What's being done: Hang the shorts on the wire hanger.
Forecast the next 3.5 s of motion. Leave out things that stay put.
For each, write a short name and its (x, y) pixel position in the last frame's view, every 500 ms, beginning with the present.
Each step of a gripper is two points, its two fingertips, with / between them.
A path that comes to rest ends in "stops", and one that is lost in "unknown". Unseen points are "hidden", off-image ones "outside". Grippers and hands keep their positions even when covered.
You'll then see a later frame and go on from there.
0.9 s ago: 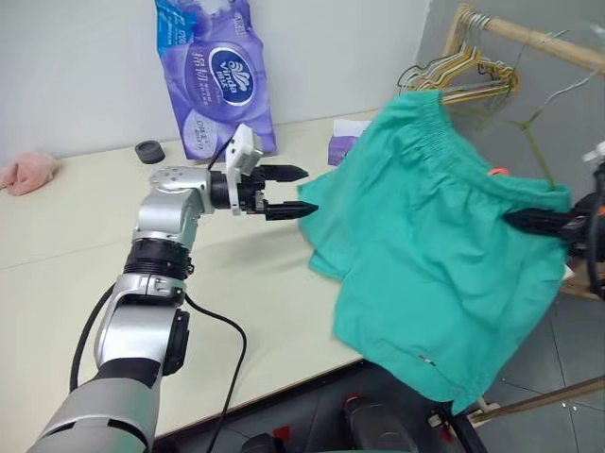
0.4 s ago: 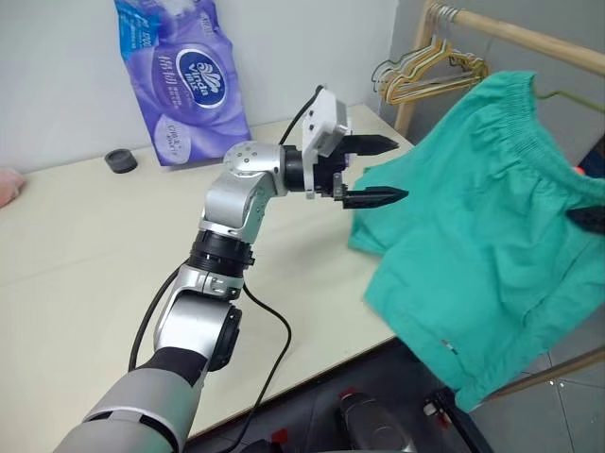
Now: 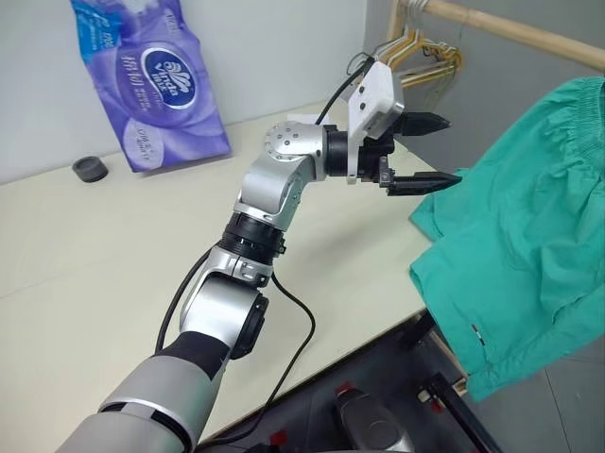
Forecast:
teal shorts: (537, 241) (539, 233) (548, 222) (555, 225) (556, 225) (556, 229) (558, 239) (560, 250)
left gripper: (451, 124)/(462, 178) (515, 118)/(523, 186) (549, 103)/(558, 176) (577, 103)/(585, 181) (582, 103)/(592, 179) (575, 84)/(595, 156) (562, 55)/(590, 121) (549, 26)/(585, 87)

